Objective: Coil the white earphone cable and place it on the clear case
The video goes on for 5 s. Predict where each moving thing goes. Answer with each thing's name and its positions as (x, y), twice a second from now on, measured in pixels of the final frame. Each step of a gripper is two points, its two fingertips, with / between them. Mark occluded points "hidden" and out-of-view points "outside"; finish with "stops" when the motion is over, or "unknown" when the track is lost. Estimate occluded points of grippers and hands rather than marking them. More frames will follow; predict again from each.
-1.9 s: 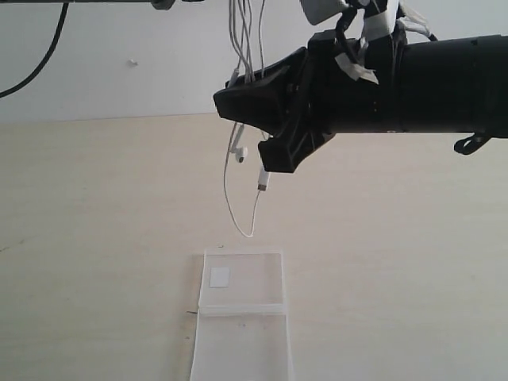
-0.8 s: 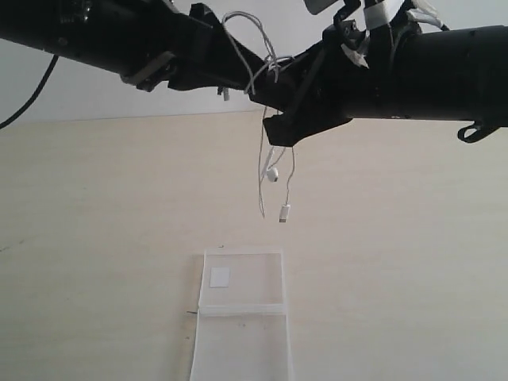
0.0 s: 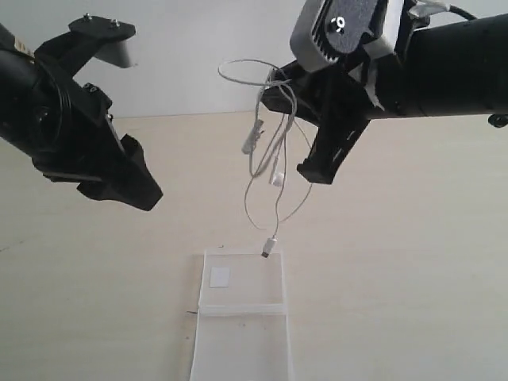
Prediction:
white earphone cable: (269, 148) (236, 214) (232, 250) (225, 258) (200, 283) (198, 301) (203, 330) (224, 336) (231, 336) stops
robot's left gripper: (129, 182)/(158, 201) (51, 199)/(51, 200) (43, 220)/(44, 220) (69, 216)/(69, 216) (78, 220)/(79, 220) (80, 223)/(81, 224) (81, 224)/(81, 224) (80, 224)/(81, 225) stops
robot's right gripper: (260, 104)/(267, 89) (232, 171)/(230, 151) (227, 201)/(223, 182) (218, 212)/(216, 195) (195, 236)/(193, 217) (200, 262)/(199, 244) (210, 309)/(208, 291) (248, 312)/(246, 295) (245, 328)/(242, 312) (239, 341)/(236, 325) (228, 358)/(233, 313)

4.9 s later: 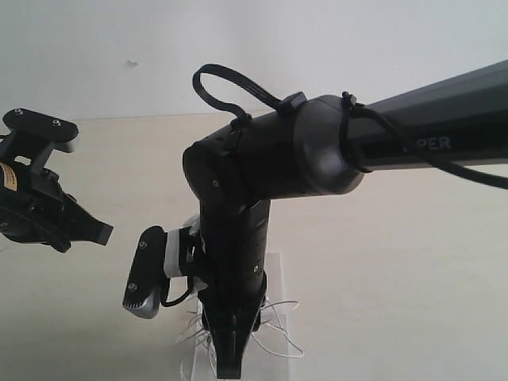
robot's left gripper: (79, 228)/(80, 228) (79, 228)/(80, 228) (69, 206)/(70, 206) (62, 208)/(62, 209) stops
robot's right gripper: (230, 347)/(231, 323) (231, 330)/(239, 280) (332, 100)/(332, 99) outside outside outside outside outside outside stops

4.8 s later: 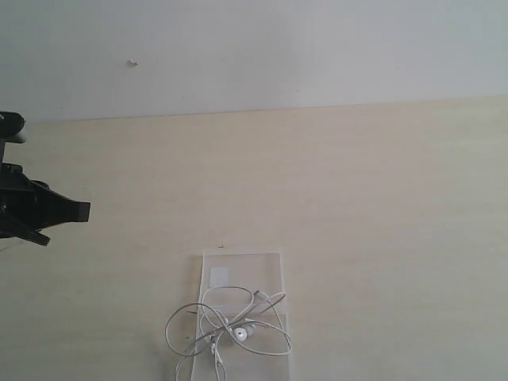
robot's left gripper: (62, 208)/(63, 208) (62, 208)/(62, 208) outside outside outside outside outside outside stops

